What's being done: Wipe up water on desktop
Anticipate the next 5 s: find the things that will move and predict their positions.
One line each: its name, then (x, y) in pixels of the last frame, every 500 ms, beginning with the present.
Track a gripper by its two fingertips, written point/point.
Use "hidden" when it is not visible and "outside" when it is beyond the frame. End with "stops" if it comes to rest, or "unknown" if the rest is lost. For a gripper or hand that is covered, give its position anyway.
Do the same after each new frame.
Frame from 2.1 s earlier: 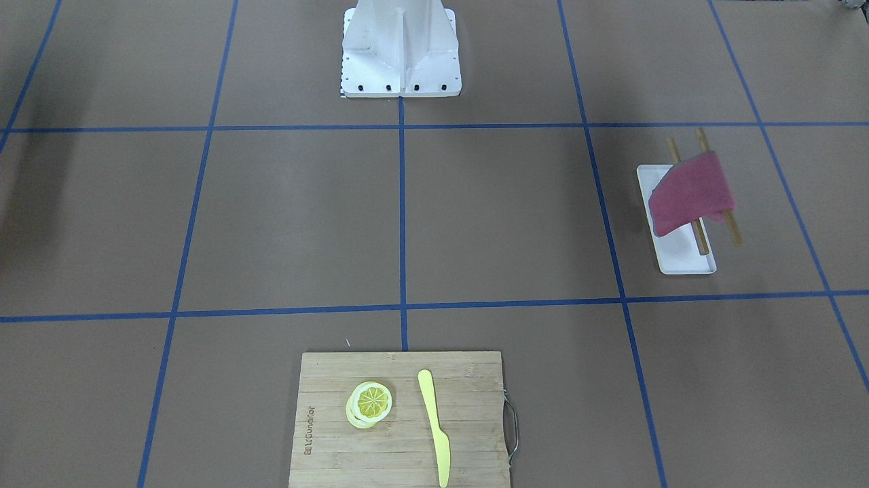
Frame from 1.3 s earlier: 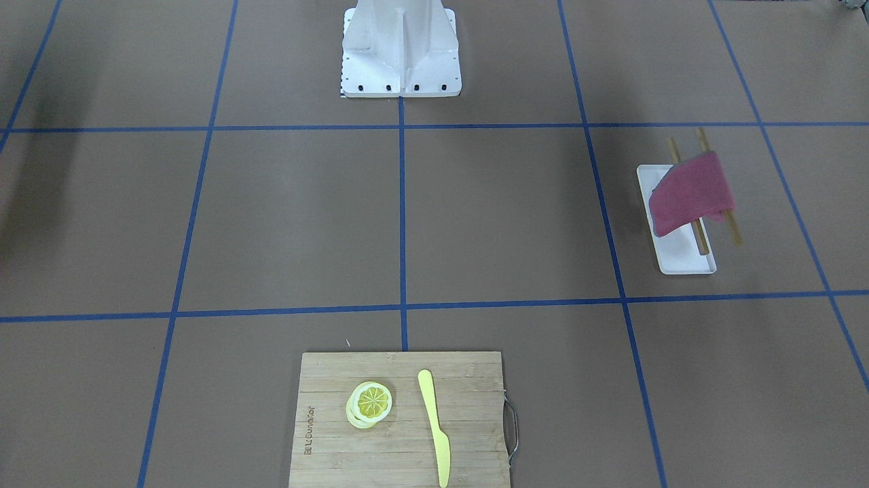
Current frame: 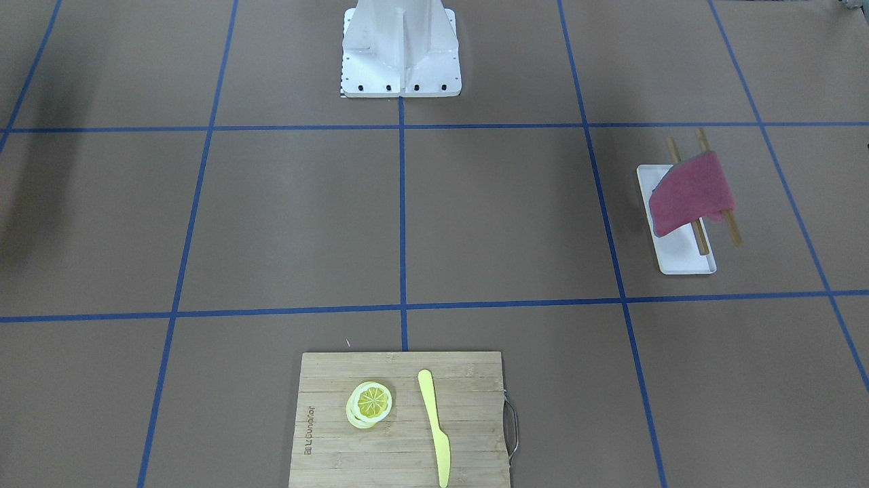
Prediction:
robot's left gripper: outside outside/(857, 152) (868, 168)/(822, 161) (803, 177)/(759, 170) (774, 182)/(731, 176) (752, 189)/(712, 185) (745, 190)/(712, 186) (742, 190)/(712, 187) (742, 190)/(713, 187) (738, 190)/(710, 187) (732, 189)/(709, 187)

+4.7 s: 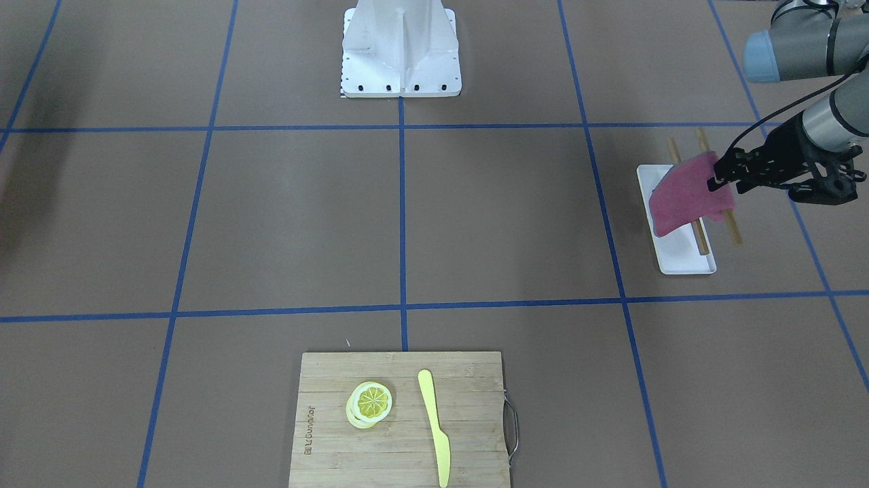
pink cloth: (691, 194) (690, 193) (688, 192) (628, 184) (569, 176) (510, 171) (451, 179) (392, 186) (378, 184) (370, 180) (363, 174)
robot's left gripper: (736, 189)/(708, 187) (727, 188)/(712, 187) (719, 186)/(718, 186) (710, 174)/(708, 174) (652, 167)/(650, 167) (522, 150)/(520, 150) (424, 151)/(422, 151) (389, 163)/(387, 164) (377, 165)/(375, 166) (367, 157)/(365, 157) (360, 152)/(358, 152)
robot's right gripper: outside outside outside outside outside (55, 154)/(7, 179) (204, 142)/(158, 171) (312, 107)/(268, 141) (356, 90)/(313, 125) (361, 96)/(316, 127) (368, 98)/(323, 127)

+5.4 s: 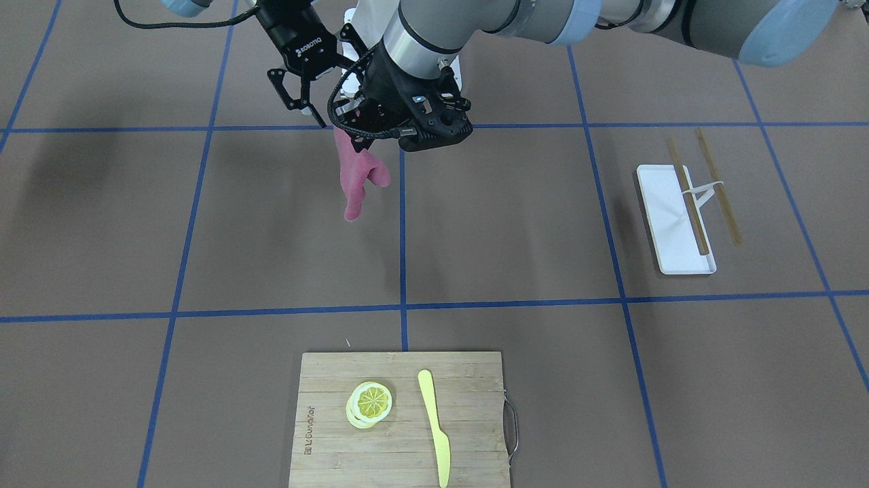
pink cloth: (358, 169) (356, 165) (356, 162) (360, 161) (351, 160) (313, 159) (226, 174) (121, 197) (77, 204) (109, 206) (190, 202)
robot's left gripper: (358, 148)/(356, 148) (352, 140)/(351, 141) (350, 135)/(349, 135) (349, 132)/(347, 132) (350, 129)/(346, 129) (409, 147)/(371, 151) (506, 159)/(466, 165) (574, 164)/(533, 169) (605, 171)/(562, 175) (657, 188)/(612, 188) (665, 188)/(619, 187)
robot's right gripper: (370, 100)/(326, 128) (376, 105)/(337, 129) (371, 113)/(334, 135) (365, 122)/(342, 136) (356, 126)/(353, 128) (328, 132)/(325, 134) (231, 156)/(227, 157) (25, 188)/(21, 188) outside (115, 193)/(112, 193) (226, 190)/(223, 190)

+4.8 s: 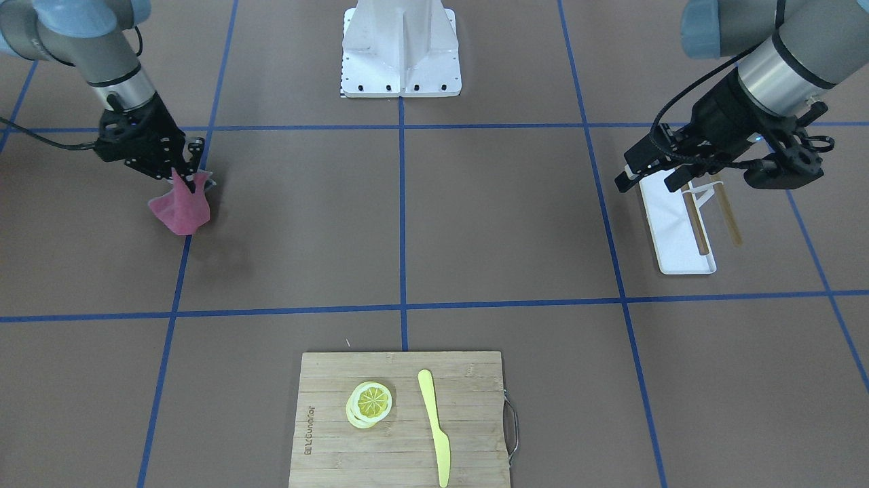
pink cloth: (183, 203) (202, 200) (220, 197) (229, 195) (226, 194) (223, 193) (210, 194) (192, 196) (174, 198) (102, 196) (15, 191)
robot's left gripper: (664, 189)/(619, 188) (665, 189)/(620, 189) (674, 192)/(628, 190) (778, 208)/(728, 199) outside/(823, 194) outside/(852, 193) stops
robot's right gripper: (187, 192)/(184, 193) (281, 178)/(279, 178) (244, 182)/(241, 182) (157, 187)/(154, 187) (110, 187)/(107, 187) (193, 188)/(190, 188) (297, 167)/(294, 168) (278, 169)/(275, 169) (211, 176)/(208, 176) (116, 186)/(113, 186) outside

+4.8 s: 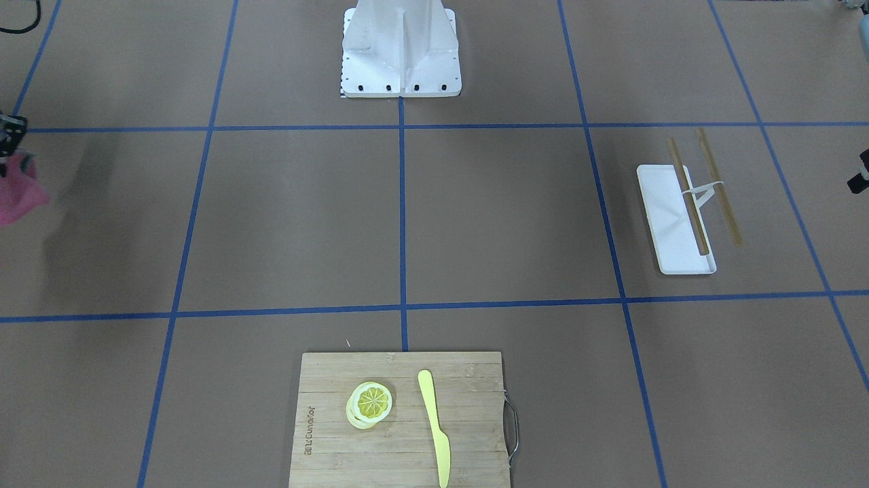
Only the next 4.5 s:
robot's left gripper: outside/(852, 189) outside/(851, 187) outside/(849, 182) outside/(852, 184) outside outside outside outside stops
robot's right gripper: (8, 175)/(4, 175) outside outside outside outside outside outside stops

